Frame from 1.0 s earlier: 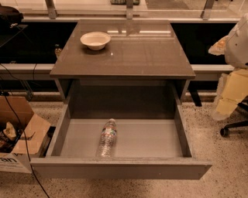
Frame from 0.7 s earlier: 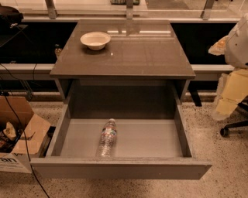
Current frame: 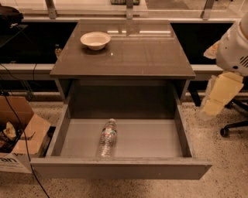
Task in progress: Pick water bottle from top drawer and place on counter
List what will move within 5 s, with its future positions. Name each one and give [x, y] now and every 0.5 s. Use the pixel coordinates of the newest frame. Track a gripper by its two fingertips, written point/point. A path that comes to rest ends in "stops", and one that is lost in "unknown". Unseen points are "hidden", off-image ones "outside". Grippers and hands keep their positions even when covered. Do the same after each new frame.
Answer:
robot gripper with yellow fingers: [205, 117]/[205, 55] [177, 116]/[190, 64] [149, 115]/[176, 73] [146, 114]/[175, 76] [138, 116]/[169, 82] [117, 117]/[150, 92] [103, 120]/[136, 102] [98, 130]/[133, 117] [94, 136]/[131, 127] [97, 138]/[125, 134] [100, 140]/[118, 137]

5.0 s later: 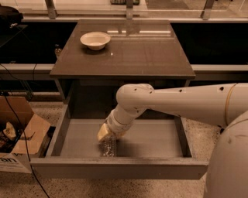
clear plastic water bottle: [109, 139] [115, 134] [122, 124] [138, 111] [155, 91] [158, 72] [158, 67] [148, 51] [139, 38] [134, 35] [131, 38]
robot gripper with yellow fingers: [100, 140]/[118, 137] [107, 133]/[121, 130] [114, 122]/[125, 117] [129, 111]/[138, 103] [146, 93]/[152, 84] [150, 74]/[154, 65] [149, 69]/[154, 61] [140, 55]/[146, 47] [133, 43]/[138, 36] [127, 39]/[134, 33] [124, 40]/[131, 34]

